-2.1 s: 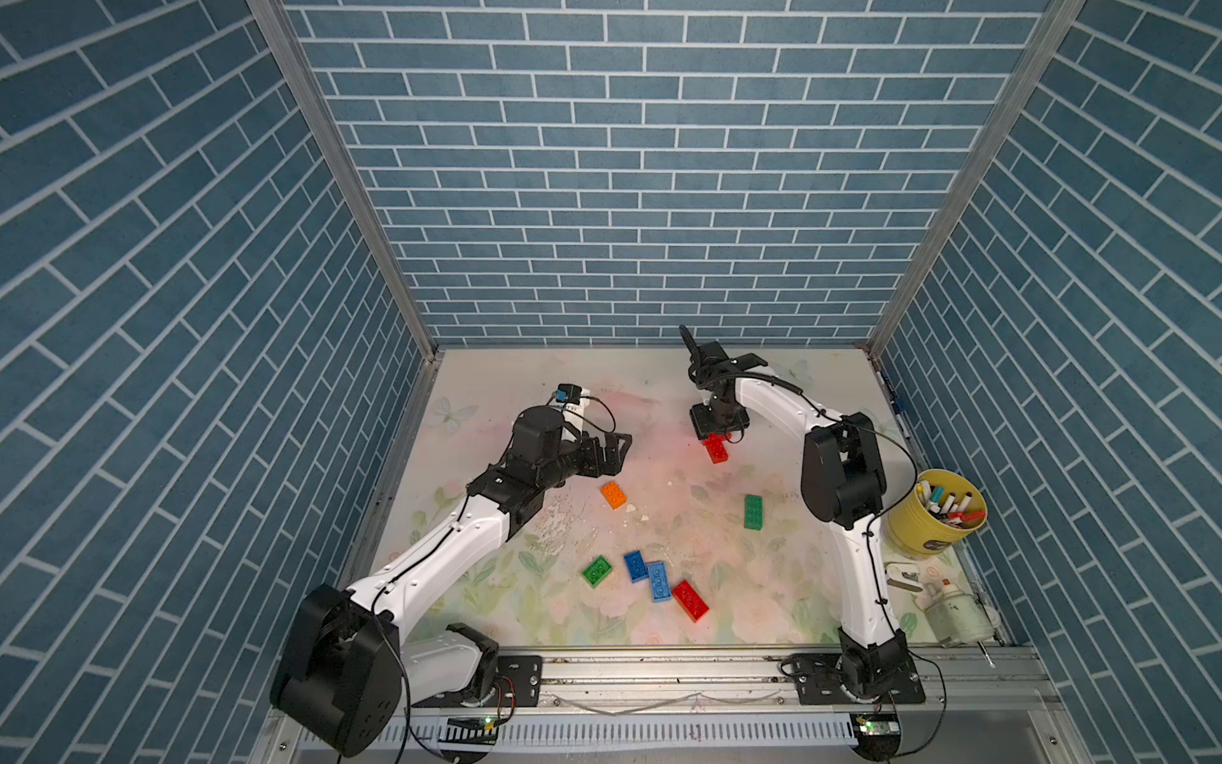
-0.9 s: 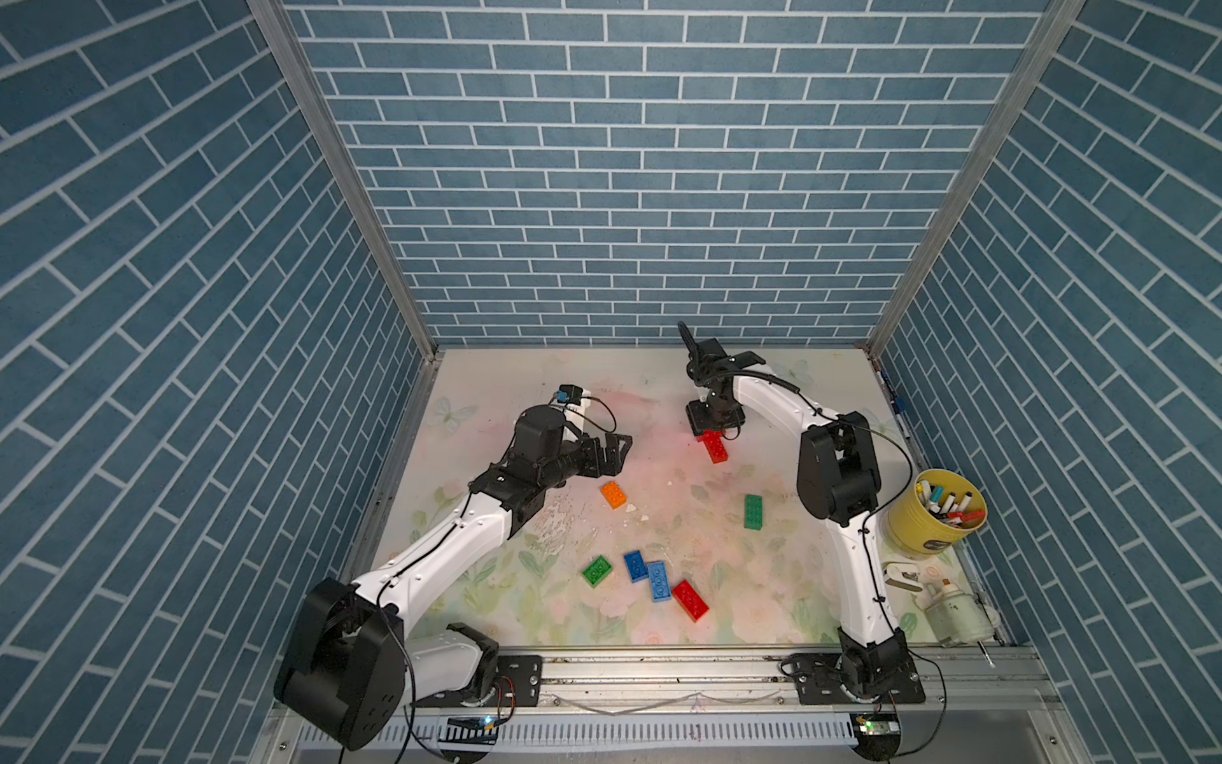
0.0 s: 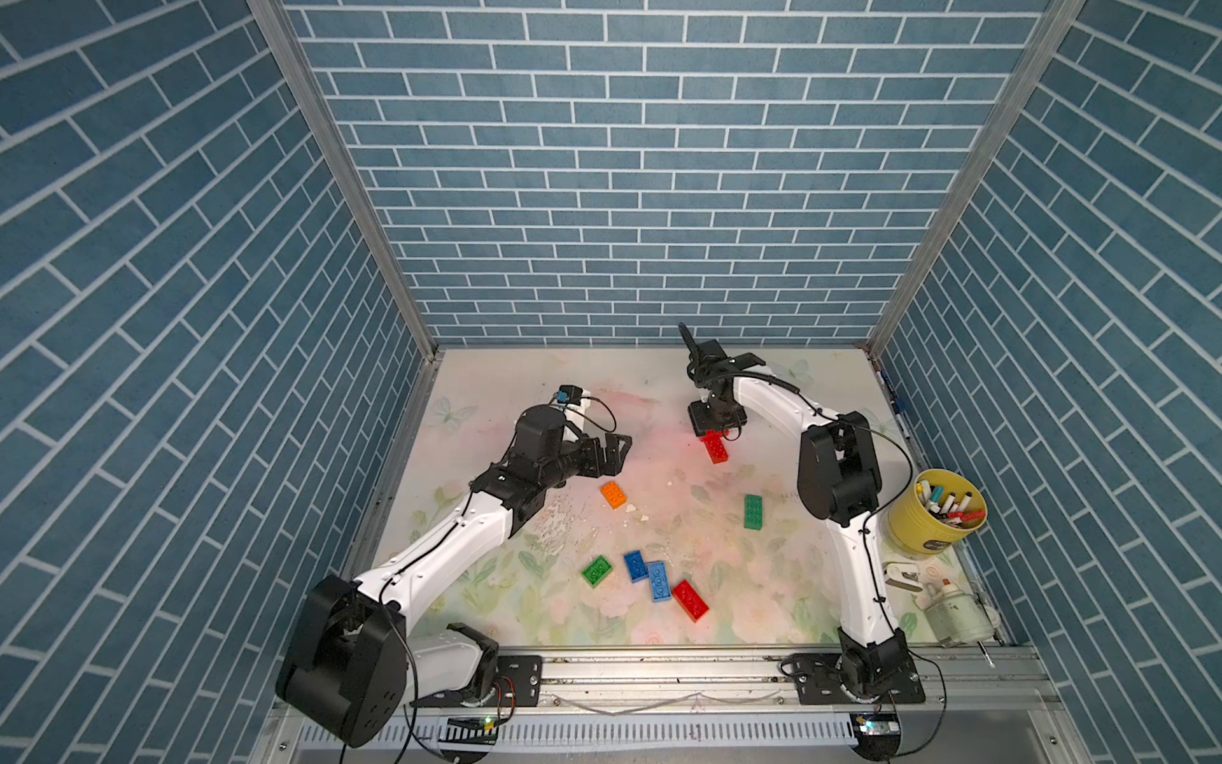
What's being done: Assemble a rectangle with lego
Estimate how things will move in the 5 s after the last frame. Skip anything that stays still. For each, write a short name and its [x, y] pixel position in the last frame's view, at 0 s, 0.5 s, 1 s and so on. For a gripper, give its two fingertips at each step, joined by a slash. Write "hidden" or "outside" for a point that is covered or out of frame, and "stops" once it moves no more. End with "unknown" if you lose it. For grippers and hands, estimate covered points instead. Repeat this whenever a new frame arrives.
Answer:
robot's left gripper: [589, 437]/[630, 440] [589, 436]/[629, 439] [588, 436]/[628, 439] [588, 436]/[628, 439] [588, 436]/[628, 439] [588, 436]/[628, 439] [588, 436]/[628, 438] [592, 432]/[633, 438] [612, 441]/[654, 457] stops
robot's right gripper: [699, 432]/[724, 425] [697, 430]/[722, 424] [694, 433]/[718, 426] [694, 434]/[718, 427] [693, 433]/[717, 425] [693, 431]/[719, 425] [696, 433]/[725, 428] [702, 428]/[734, 421] [737, 484]/[767, 479] [740, 507]/[771, 506] [749, 506]/[763, 508]

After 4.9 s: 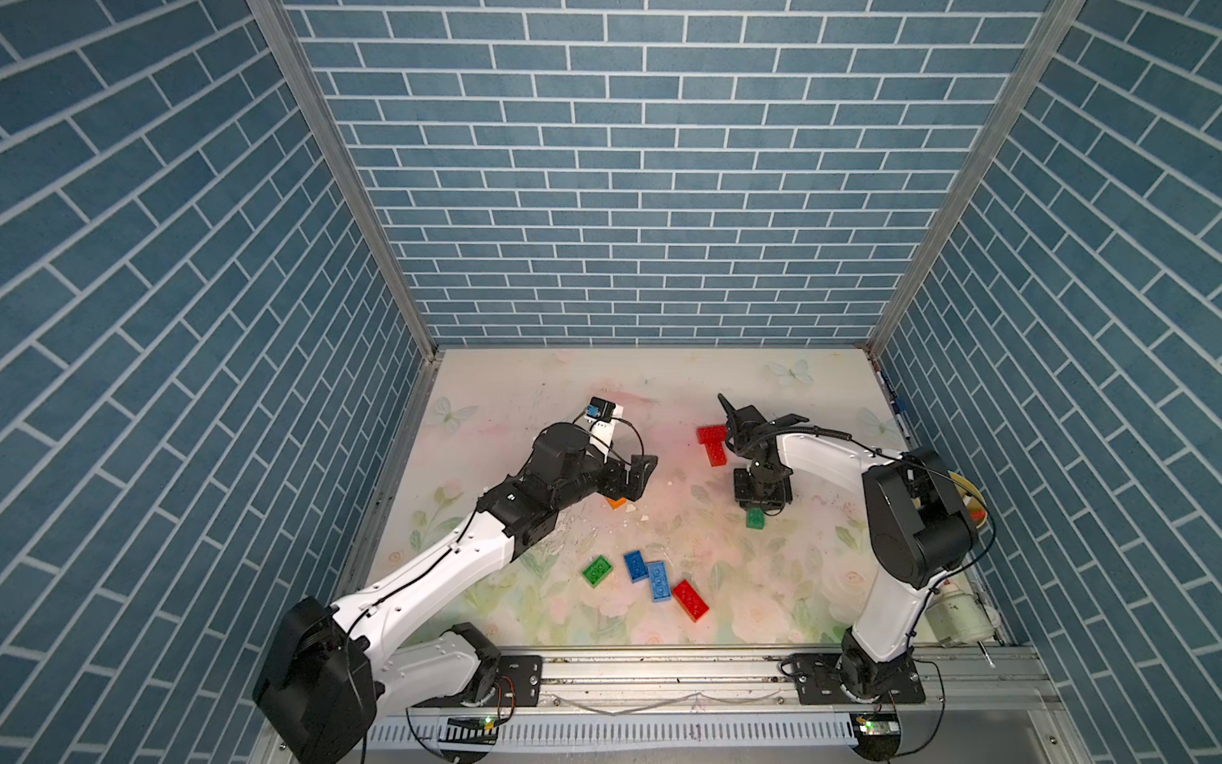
dark green lego brick: [756, 512] [761, 499] [751, 498] [748, 499] [749, 499] [750, 499] [749, 493] [736, 453] [723, 446] stops
robot's right gripper: [746, 508]/[763, 509] [759, 491]/[772, 498] [751, 490]/[759, 502] [736, 480]/[768, 498] [723, 493]/[758, 481] [732, 511]/[767, 491] [734, 502]/[758, 490] [717, 443]/[743, 436] [708, 441]/[734, 435] stops

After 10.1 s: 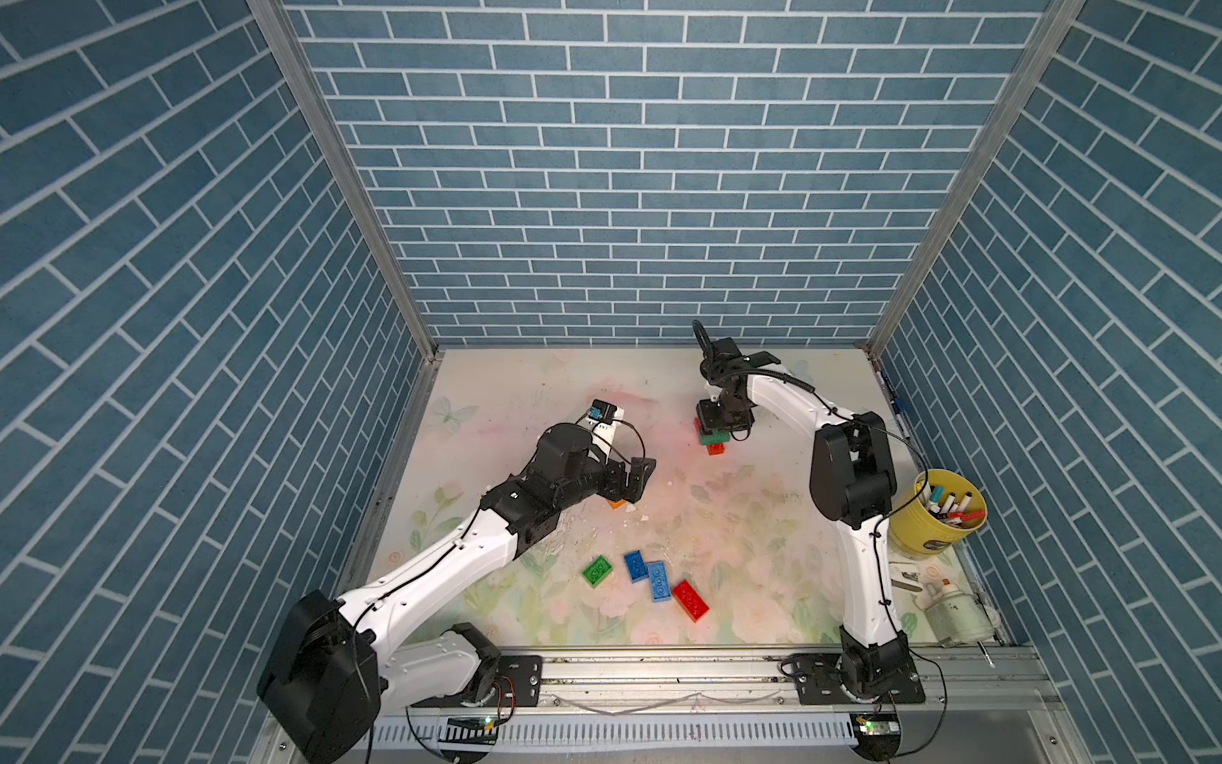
red lego brick: [689, 600] [689, 600] [689, 600] [689, 600] [689, 600] [689, 600] [689, 598] [705, 551] [713, 491] [689, 470] [688, 476]
robot's left gripper: [611, 447]/[654, 464] [611, 447]/[654, 464] [611, 447]/[654, 464] [609, 449]/[653, 465] [613, 460]/[656, 477] [589, 454]/[636, 463] [572, 453]/[621, 454] [567, 439]/[618, 441] [624, 459]/[663, 507] [654, 455]/[683, 507] [680, 453]/[701, 502]
robot's right gripper: [703, 434]/[727, 430] [703, 433]/[727, 430] [702, 422]/[735, 419] [698, 466]/[729, 455] [699, 535]/[725, 521] [675, 600]/[695, 577] [683, 607]/[695, 593] [709, 553]/[720, 546] [699, 474]/[706, 475] [688, 467]/[691, 467] [685, 473]/[687, 473]

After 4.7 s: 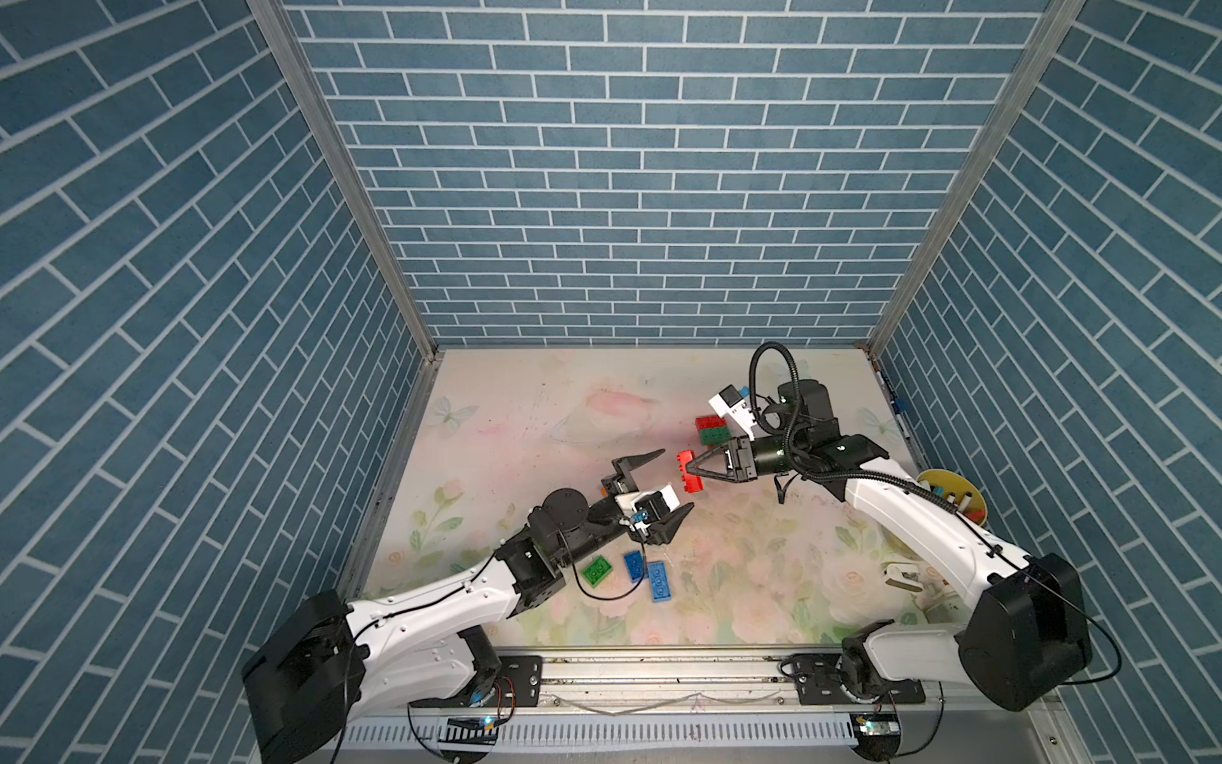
red lego brick: [689, 472] [688, 478] [686, 481] [681, 471] hidden hidden hidden hidden hidden [693, 504] hidden
robot's left gripper: [665, 452]/[692, 504] [680, 451]/[700, 500] [683, 453]/[701, 499] [680, 453]/[698, 491] [686, 451]/[715, 473] [686, 500]/[716, 509] [690, 500]/[720, 509] [688, 498]/[722, 508] [676, 489]/[714, 502] [637, 431]/[685, 456] [566, 437]/[617, 448]
robot's right gripper: [687, 469]/[690, 469] [685, 475]/[686, 475] [683, 479]/[684, 478] [684, 473]/[688, 472] [783, 421]/[810, 426] [824, 433]/[855, 441] [825, 431]/[856, 439] [820, 430]/[856, 439] [805, 432]/[852, 442] [734, 472]/[780, 471] [689, 517]/[733, 521]

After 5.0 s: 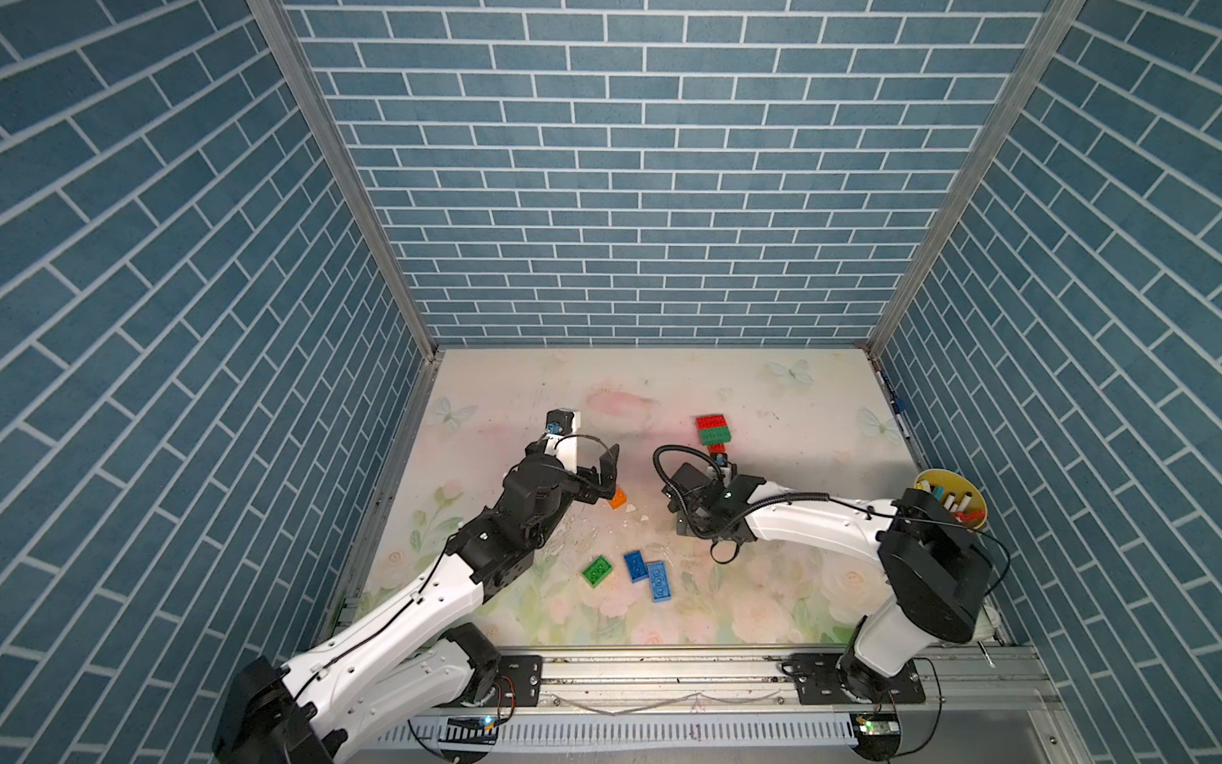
red lego brick: hidden hidden hidden [714, 544] [713, 567] [714, 568] [714, 570] hidden hidden [727, 483] [731, 491]
robot's left gripper: [566, 437]/[617, 448] [562, 437]/[613, 448] [564, 438]/[615, 449] [567, 439]/[617, 450] [570, 443]/[620, 454] [572, 445]/[622, 457] [574, 447]/[623, 459] [575, 448]/[624, 460] [576, 450]/[625, 464] [585, 434]/[633, 455] [593, 440]/[638, 460]
robot's right gripper: [689, 517]/[733, 521] [670, 500]/[708, 508] [680, 499]/[709, 506] [694, 531]/[725, 532] [697, 579]/[728, 579] [697, 576]/[734, 573] [695, 575]/[732, 564] [698, 575]/[732, 567] [702, 557]/[734, 551] [709, 497]/[740, 499] [711, 495]/[741, 494]

